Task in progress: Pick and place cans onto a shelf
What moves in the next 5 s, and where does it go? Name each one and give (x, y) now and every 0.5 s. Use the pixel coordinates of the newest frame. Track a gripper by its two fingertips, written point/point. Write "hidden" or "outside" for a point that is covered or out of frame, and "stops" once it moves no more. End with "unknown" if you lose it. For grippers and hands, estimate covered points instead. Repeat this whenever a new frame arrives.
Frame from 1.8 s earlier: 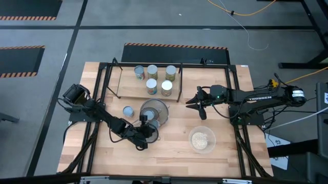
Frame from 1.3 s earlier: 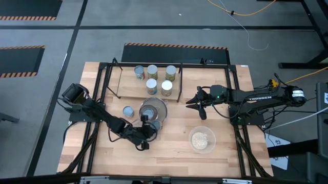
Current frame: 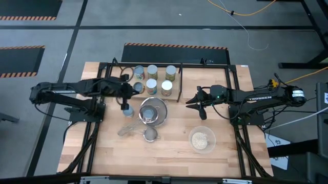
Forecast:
robot's left gripper: (139, 93)/(139, 93) (140, 92)/(140, 92) (140, 92)/(140, 92) (140, 91)/(140, 93) (140, 87)/(140, 89) (143, 86)/(143, 88) (142, 86)/(142, 88) (142, 86)/(143, 88) (141, 87)/(142, 89) (140, 88)/(141, 88) (142, 92)/(142, 92)

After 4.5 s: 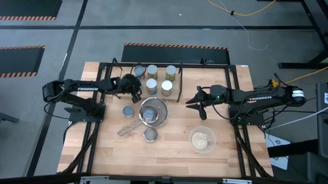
robot's left gripper: (140, 88)/(141, 88) (142, 92)/(142, 92) (142, 93)/(142, 93) (142, 92)/(142, 94) (143, 90)/(143, 92) (145, 101)/(145, 104) (149, 114)/(149, 117) (150, 119)/(150, 122) (151, 117)/(151, 120) (147, 117)/(147, 119) (147, 118)/(147, 118)

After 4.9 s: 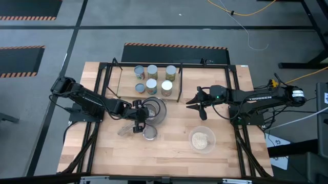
small can with red and white label: (147, 113) (147, 107) (147, 100) (145, 93) (136, 84) (127, 76) hidden (128, 74) stops
robot's left gripper: (147, 117)/(147, 118) (147, 118)/(147, 118) (146, 114)/(146, 114) (140, 96)/(140, 96) (128, 79)/(128, 79) (124, 79)/(124, 79) (124, 76)/(124, 76) (126, 75)/(126, 75) stops

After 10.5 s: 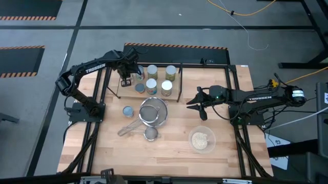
robot's left gripper: (128, 76)/(128, 76) (127, 77)/(127, 77) (127, 75)/(127, 75) (126, 77)/(126, 77) (127, 81)/(127, 81) (127, 88)/(127, 88) (131, 83)/(131, 83) (132, 76)/(132, 76) (134, 75)/(134, 75) (130, 74)/(130, 77) (125, 76)/(126, 78)

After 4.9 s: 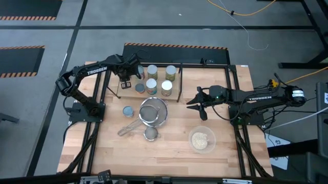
robot's left gripper: (125, 75)/(126, 78) (125, 76)/(126, 78) (126, 76)/(127, 78) (127, 77)/(128, 77) (129, 75)/(129, 76) (129, 76)/(130, 78) (130, 73)/(131, 75) (132, 81)/(133, 84) (132, 106)/(133, 108) (131, 112)/(132, 115) (130, 114)/(130, 117)

